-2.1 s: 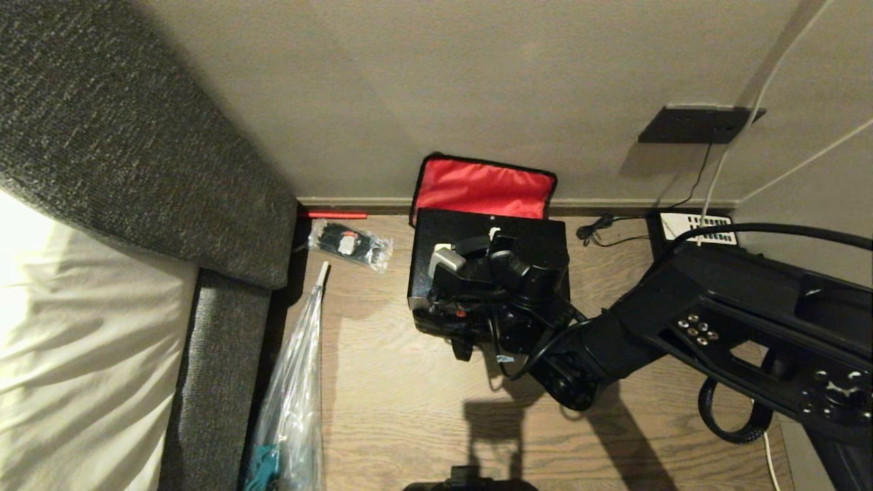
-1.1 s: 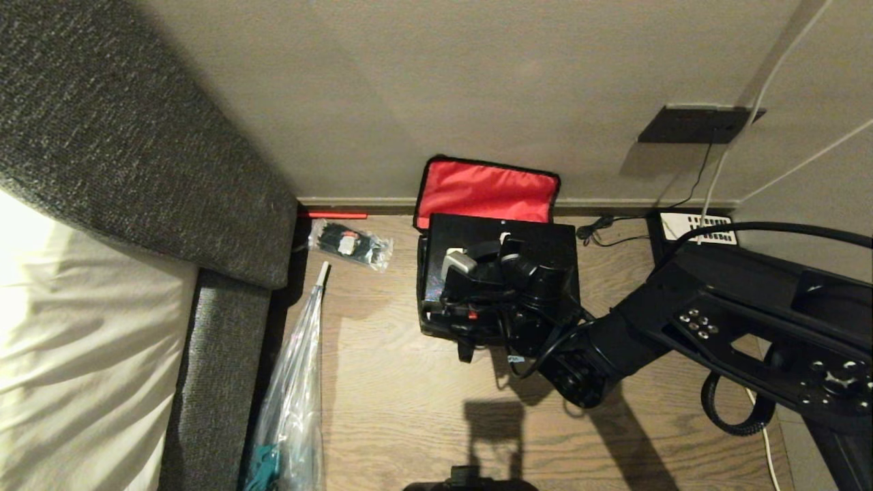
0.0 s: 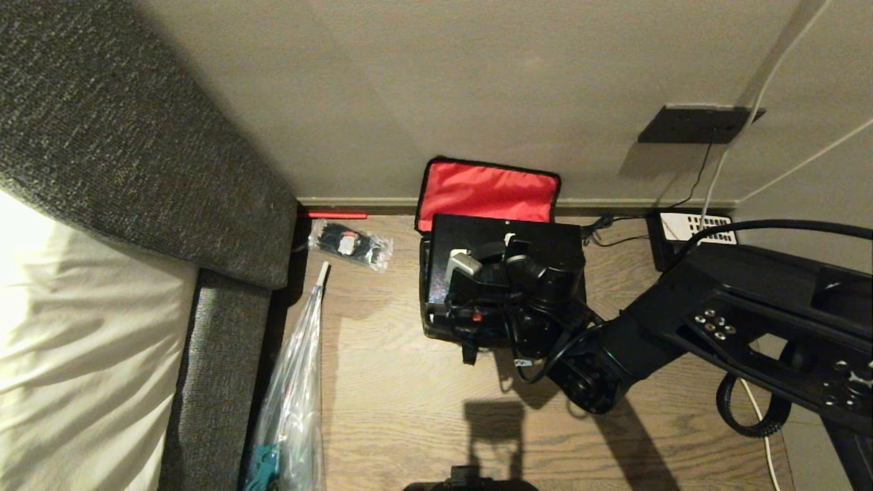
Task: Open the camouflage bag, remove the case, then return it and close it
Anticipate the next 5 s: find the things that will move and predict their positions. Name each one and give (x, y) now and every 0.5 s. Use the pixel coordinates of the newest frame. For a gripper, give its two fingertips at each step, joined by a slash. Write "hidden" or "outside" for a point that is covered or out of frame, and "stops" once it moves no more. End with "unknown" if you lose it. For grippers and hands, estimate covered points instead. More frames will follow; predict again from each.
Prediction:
black case with handle: (505, 270) (501, 275) (495, 281) (496, 286) (497, 292) (495, 298) (494, 302) stops
camouflage bag with red lining: (494, 258) (494, 259) (491, 261) (493, 264) (496, 267) (497, 272) (498, 275) stops
robot's right gripper: (500, 235)/(501, 231) (497, 244)/(498, 240) (490, 250)/(491, 246) (493, 259)/(494, 255) (494, 271)/(495, 267) (491, 276)/(492, 272) (491, 283)/(492, 279) (489, 298)/(496, 274) (503, 296)/(515, 263) (588, 287)/(589, 285) (794, 376)/(796, 375)

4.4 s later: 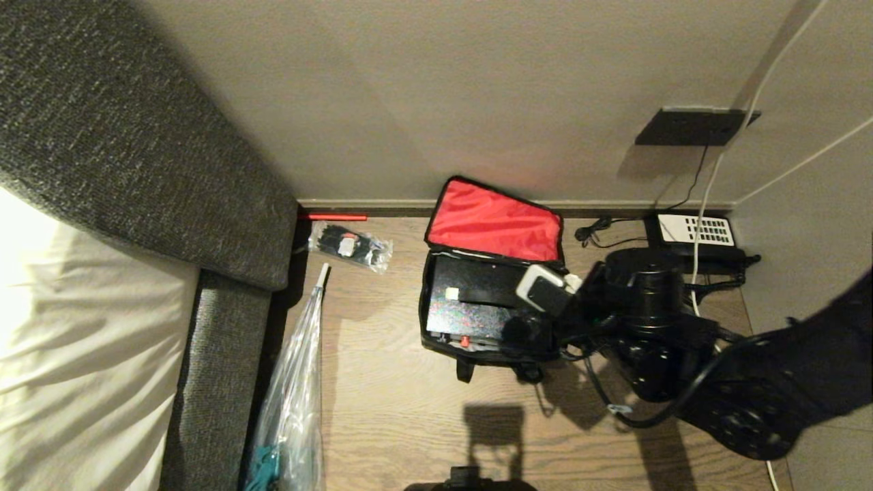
black case with handle: (490, 306) (490, 306) (490, 307) (488, 310) (466, 337) (468, 343) (478, 349) (487, 359) (496, 370) stops
camouflage bag with red lining: (495, 278) (495, 279) (494, 280) (492, 283) (471, 308) (474, 314) (483, 321) (491, 332) (500, 342) stops
robot's right gripper: (561, 281)/(562, 280) (749, 341)/(751, 340) outside outside outside outside outside outside outside outside (822, 458)/(824, 459)

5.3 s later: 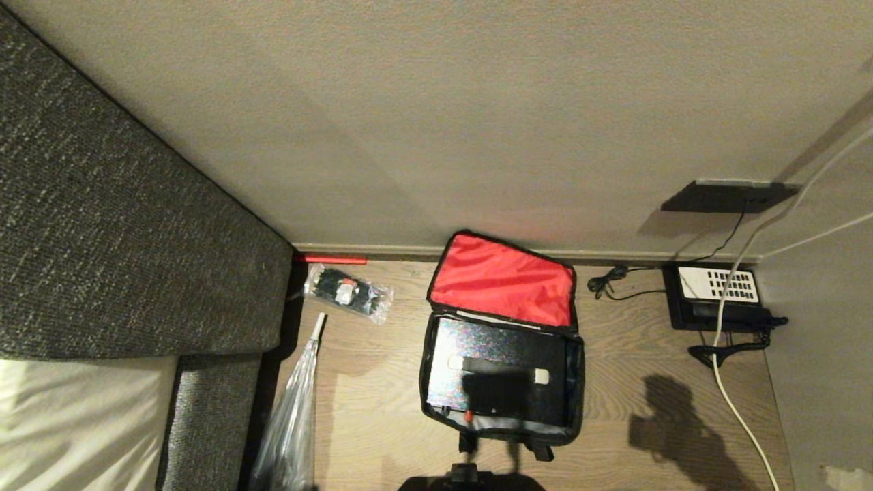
black case with handle: (498, 372) (500, 361) (503, 351) (506, 345) stops
camouflage bag with red lining: (503, 344) (506, 330) (511, 316) (515, 307) (518, 300) stops
robot's right gripper: (817, 464)/(819, 464) (816, 470)/(818, 470) (817, 470)/(818, 470) (812, 468)/(814, 468) (762, 403)/(764, 403) (630, 307)/(631, 307) (594, 278)/(604, 283) (601, 270)/(629, 293) (599, 245)/(625, 280) (589, 226)/(611, 262) (589, 230)/(603, 251)

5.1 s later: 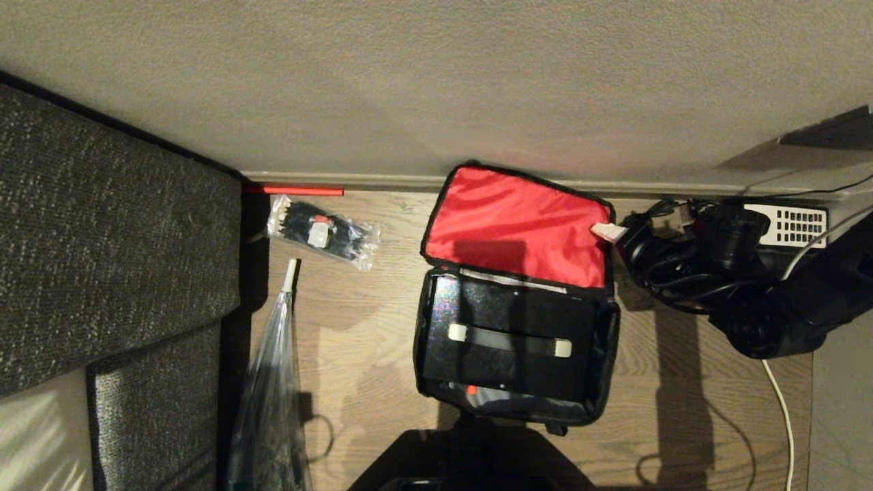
camouflage bag with red lining: (518, 300) (518, 300) (520, 300) (520, 301) (519, 303) (518, 310) (516, 328) (519, 325) (522, 308) stops
robot's right gripper: (591, 230)/(601, 246) (595, 240)/(596, 241) (597, 249)/(598, 249) (591, 277)/(592, 277) (590, 291)/(591, 290) (596, 308)/(597, 307) (604, 351)/(609, 343) (607, 377)/(620, 356) (631, 397)/(645, 367) (627, 296)/(648, 295) (609, 266)/(633, 295)

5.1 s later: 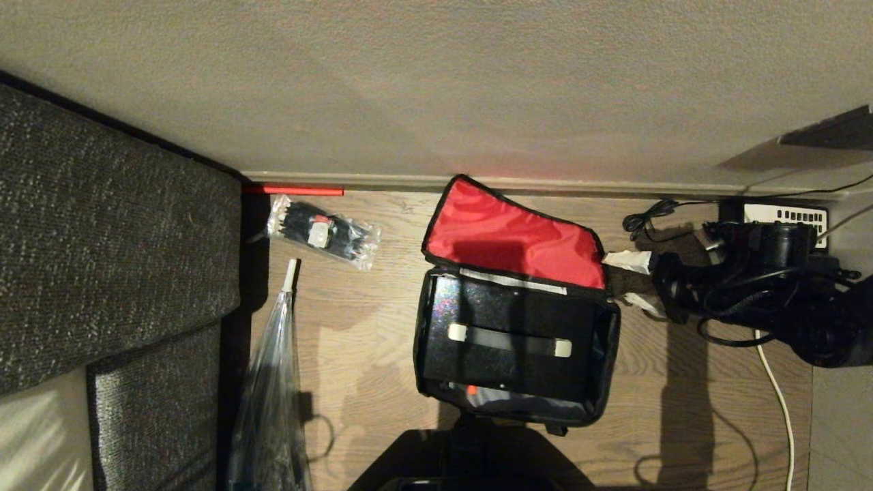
camouflage bag with red lining: (517, 307) (517, 307) (517, 307) (518, 306) (519, 306) (520, 307) (520, 306) (521, 305) (520, 312) (516, 337) (513, 343)
robot's right gripper: (602, 263)/(625, 297) (592, 240)/(613, 278) (584, 230)/(599, 268) (587, 228)/(591, 240) (590, 239)/(591, 240) (597, 246)/(598, 247) (596, 229)/(597, 230) (599, 258)/(599, 259) (605, 302)/(605, 303) (606, 357)/(607, 357) (607, 375)/(608, 375)

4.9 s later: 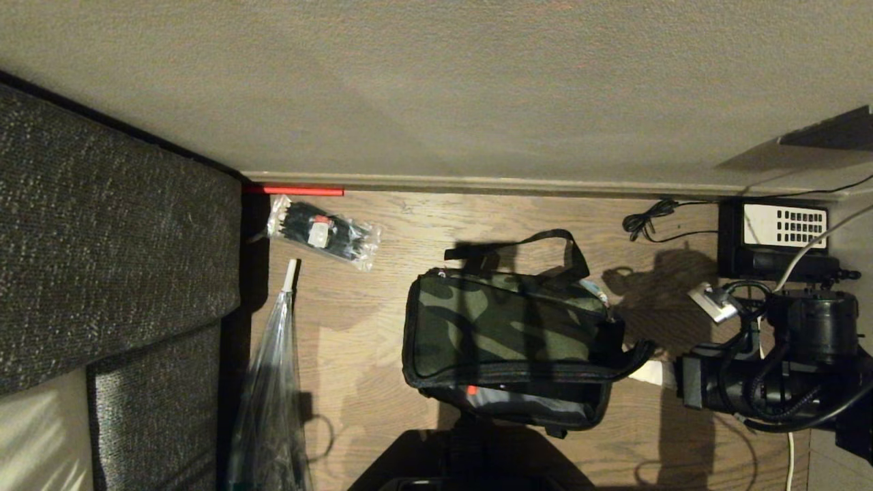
robot's right gripper: (607, 373)/(608, 373) (610, 400)/(612, 398) (607, 418)/(619, 404) (633, 459)/(646, 428) (654, 425)/(664, 405) (716, 390)/(717, 389) (814, 482)/(816, 481) outside outside outside outside

